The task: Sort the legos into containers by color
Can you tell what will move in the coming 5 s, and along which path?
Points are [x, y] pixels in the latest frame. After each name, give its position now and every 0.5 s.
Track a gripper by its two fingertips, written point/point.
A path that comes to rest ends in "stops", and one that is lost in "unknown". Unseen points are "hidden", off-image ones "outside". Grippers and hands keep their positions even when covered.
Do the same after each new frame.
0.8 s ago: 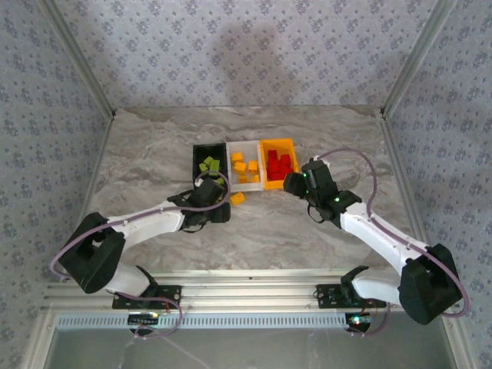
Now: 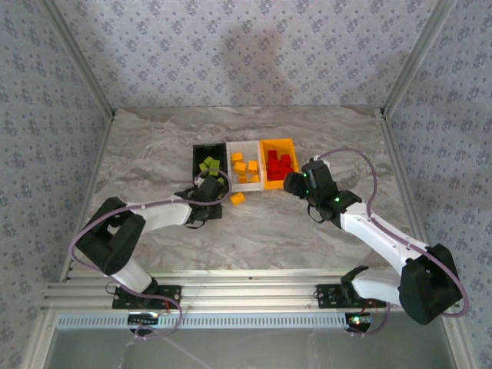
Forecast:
robot's left gripper: [210, 209]/[215, 208] [208, 211]/[214, 211] [207, 163]/[213, 162] [205, 159]/[221, 156] [207, 189]/[229, 188] [202, 212]/[221, 213] [205, 205]/[223, 205] [213, 199]/[222, 199] [210, 200]/[218, 200] [210, 169]/[217, 167] [202, 168]/[226, 163]
robot's right gripper: [290, 179]/[309, 185] [290, 181]/[309, 187] [287, 184]/[305, 189] [286, 185]/[304, 190] [286, 187]/[304, 192] [286, 187]/[304, 192] [286, 187]/[304, 192] [286, 187]/[304, 192] [286, 187]/[304, 192] [283, 190]/[302, 195] [271, 198]/[291, 200]

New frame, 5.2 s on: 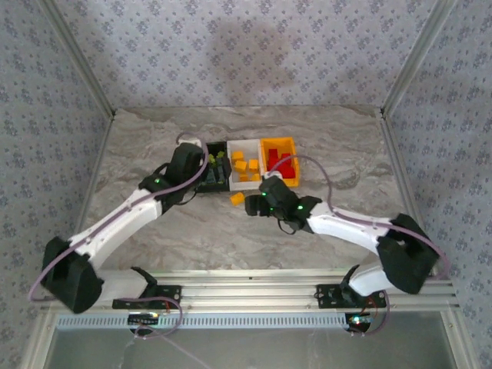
orange lego brick: [238, 198] hidden hidden hidden hidden hidden [240, 161] stops
robot's left gripper: [199, 169]/[225, 164] [180, 205]/[206, 199] [175, 207]/[201, 200] [173, 213]/[199, 205] [172, 212]/[197, 204] [170, 211]/[196, 203] [157, 187]/[184, 177] [128, 182]/[154, 176] [132, 177]/[159, 173] [136, 180]/[162, 176] [137, 180]/[163, 176]
robot's right gripper: [251, 201]/[273, 199] [231, 199]/[252, 194] [231, 198]/[243, 194] [229, 188]/[241, 185] [237, 162]/[251, 160] [242, 155]/[265, 153] [273, 177]/[301, 179] [301, 174]/[329, 181] [310, 177]/[337, 185] [315, 178]/[344, 182] [332, 182]/[360, 185]

